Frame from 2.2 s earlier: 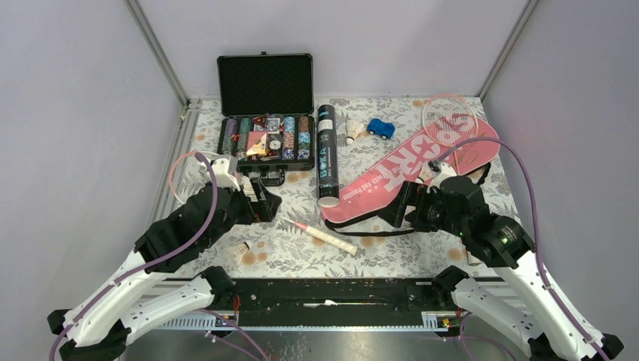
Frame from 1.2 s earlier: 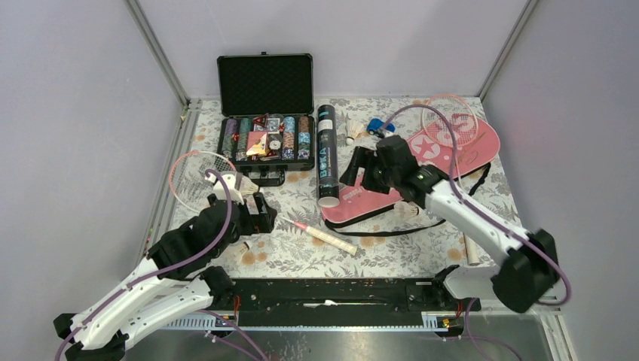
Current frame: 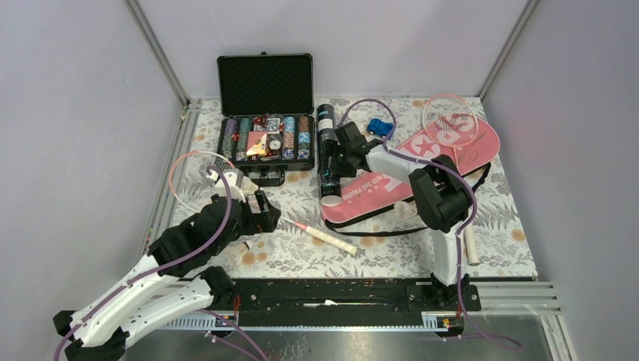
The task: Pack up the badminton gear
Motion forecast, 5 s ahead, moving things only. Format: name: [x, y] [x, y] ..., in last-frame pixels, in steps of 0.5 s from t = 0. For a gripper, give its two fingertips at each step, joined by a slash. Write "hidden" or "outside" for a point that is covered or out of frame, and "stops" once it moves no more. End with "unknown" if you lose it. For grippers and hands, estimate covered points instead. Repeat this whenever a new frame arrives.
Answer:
black shuttlecock tube: [329, 155] [338, 163] [355, 175] [357, 201] [348, 211] [340, 214] [331, 218] [313, 214] [309, 217] [306, 222] [304, 225]
translucent white tube cap: [332, 200] [352, 207] [382, 221] [403, 244] [407, 250] [406, 249] [396, 231] [371, 185] [366, 181] [365, 185] [364, 189]
robot's left gripper: [250, 212]/[279, 211] [249, 206]/[276, 202] [261, 184]/[287, 202] [305, 172]/[312, 206] [335, 184]/[332, 218] [345, 196]/[339, 222] [326, 203]/[326, 229] [304, 204]/[315, 226] [304, 210]/[315, 232] [306, 217]/[316, 239] [304, 220]/[313, 242]
robot's right gripper: [320, 172]/[338, 175] [333, 178]/[350, 181] [352, 189]/[371, 191] [360, 216]/[377, 215] [357, 225]/[371, 222] [354, 229]/[366, 226] [362, 217]/[376, 212] [385, 202]/[393, 197] [370, 195]/[376, 191] [362, 194]/[367, 190] [361, 196]/[361, 196]

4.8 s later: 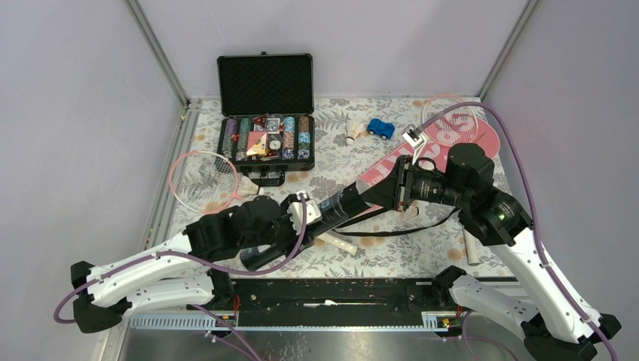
black shuttlecock tube: [305, 225] [303, 226] [299, 227] [292, 231] [286, 232] [282, 232] [282, 231] [282, 231] [284, 231] [289, 230] [290, 231]
white feather shuttlecock: [405, 210] [405, 210] [405, 210] [405, 210] hidden [405, 210] [405, 210] [405, 210] hidden hidden [392, 182]
robot's left gripper: [304, 220]/[313, 242] [303, 220]/[312, 242] [301, 219]/[310, 242] [291, 222]/[301, 244] [285, 222]/[296, 243] [281, 222]/[292, 243] [281, 223]/[292, 243] [281, 223]/[293, 243] [282, 224]/[294, 244] [285, 223]/[297, 244] [288, 224]/[300, 244]
robot's right gripper: [360, 195]/[360, 195] [361, 195]/[361, 195] [361, 193]/[361, 193] [372, 186]/[372, 185] [368, 195]/[369, 195] [360, 196]/[361, 196] [380, 194]/[392, 195] [405, 203]/[416, 205] [403, 208]/[415, 209] [414, 205]/[414, 205] [404, 183]/[404, 183]

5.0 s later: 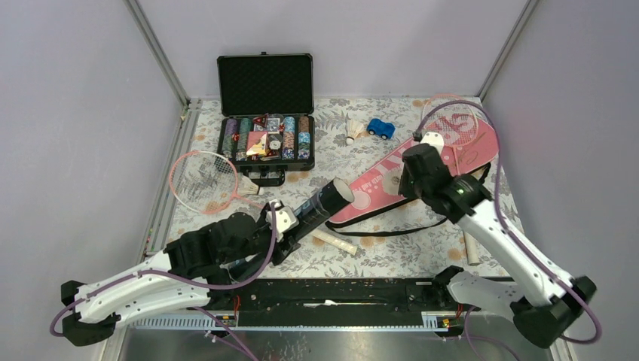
black shuttlecock tube: [290, 231] [293, 236] [301, 234] [300, 237] [297, 237] [294, 237] [292, 237] [294, 237] [299, 231] [298, 225] [298, 219]
white feather shuttlecock: [392, 182] [385, 184] [370, 208] [360, 220] [356, 220] [358, 221] [357, 222] [349, 219] hidden hidden [353, 202]
robot's left gripper: [288, 224]/[300, 244] [294, 228]/[302, 250] [301, 229]/[307, 252] [301, 230]/[306, 254] [300, 229]/[305, 253] [298, 229]/[303, 253] [298, 230]/[303, 254] [297, 229]/[303, 253] [300, 224]/[307, 247] [294, 214]/[304, 236] [292, 210]/[301, 231]
robot's right gripper: [404, 183]/[404, 183] [395, 183]/[395, 183] [377, 208]/[377, 208] [363, 216]/[363, 216] [359, 217]/[359, 217] [359, 215]/[365, 214] [361, 208]/[371, 206] [351, 211]/[360, 211] [343, 207]/[353, 208] [368, 167]/[383, 171] [406, 132]/[426, 140]

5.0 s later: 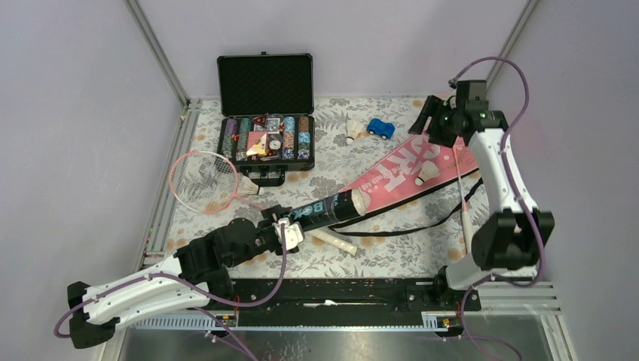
white feather shuttlecock: [353, 202] [346, 202] [348, 204] [347, 204] [343, 186] [340, 169] hidden hidden hidden hidden hidden
white feather shuttlecock: [427, 174] [427, 174] [427, 174] [426, 177] [413, 166] [394, 157] [377, 166] [364, 179] [358, 182] hidden [358, 195]
robot's left gripper: [292, 209]/[301, 231] [288, 208]/[298, 229] [289, 210]/[299, 231] [290, 210]/[299, 231] [290, 205]/[301, 227] [296, 211]/[309, 231] [298, 212]/[310, 232] [302, 211]/[314, 232] [305, 215]/[314, 238] [307, 216]/[315, 239] [301, 212]/[311, 235]
robot's right gripper: [411, 132]/[429, 140] [433, 141]/[448, 148] [425, 155]/[438, 162] [427, 166]/[427, 166] [419, 154]/[419, 154] [397, 145]/[397, 145] [388, 155]/[388, 155] [370, 175]/[370, 175] [364, 188]/[364, 188] [361, 195]/[362, 195] [375, 181]/[383, 177]

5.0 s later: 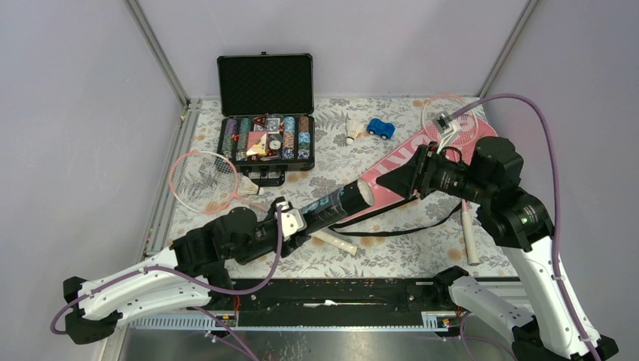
black shuttlecock tube: [305, 220] [299, 226] [292, 222] [287, 218] [286, 214] [287, 214] [289, 216] [287, 214] [290, 217] [293, 222] [294, 221]
white feather shuttlecock: [358, 195] [353, 209] [346, 205] [341, 200] [339, 196] [341, 196] [342, 198] [339, 187] [338, 179] hidden hidden
white feather shuttlecock: [353, 131] [353, 131] [353, 131] [353, 131] [353, 131] [353, 135] [353, 134] [360, 140] [369, 152] [364, 176] [348, 178]
robot's left gripper: [301, 213]/[310, 235] [294, 217]/[302, 239] [286, 211]/[295, 233] [283, 210]/[293, 231] [280, 206]/[291, 227] [282, 208]/[293, 228] [283, 208]/[293, 229] [282, 207]/[294, 227] [285, 210]/[299, 228] [290, 214]/[303, 233] [292, 214]/[304, 234]
robot's right gripper: [376, 178]/[385, 174] [374, 144]/[388, 144] [372, 115]/[387, 120] [361, 107]/[374, 112] [352, 112]/[361, 119] [352, 124]/[359, 129] [356, 123]/[356, 123] [366, 127]/[366, 127] [380, 143]/[380, 143] [372, 163]/[372, 163] [359, 177]/[359, 177]

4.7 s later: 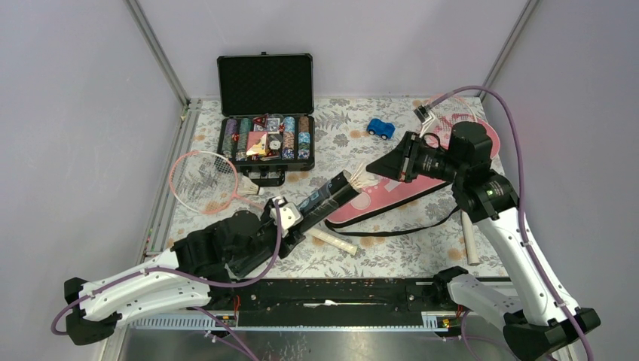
black shuttlecock tube: [295, 223] [294, 220] [295, 224] [294, 224] [299, 213] [307, 199] [315, 194] [318, 194] [325, 195] [350, 197] [373, 199]
white feather shuttlecock: [359, 179] [343, 177] [343, 186] [341, 185] [338, 160] [333, 131] [337, 123] [340, 122] [348, 124] [372, 134] [393, 143]
robot's left gripper: [292, 216]/[304, 235] [292, 213]/[304, 233] [293, 216]/[305, 237] [295, 219]/[306, 239] [294, 208]/[308, 226] [309, 194]/[324, 209] [320, 192]/[334, 207] [321, 191]/[335, 206] [315, 191]/[334, 214] [295, 192]/[321, 208] [237, 181]/[266, 178]
robot's right gripper: [367, 167]/[367, 167] [355, 180]/[355, 180] [346, 187]/[346, 187] [347, 192]/[351, 190] [376, 184]/[387, 170] [361, 176]/[369, 168] [335, 180]/[340, 172] [310, 186]/[317, 181] [315, 187]/[323, 182] [345, 185]/[358, 179] [359, 198]/[376, 190]

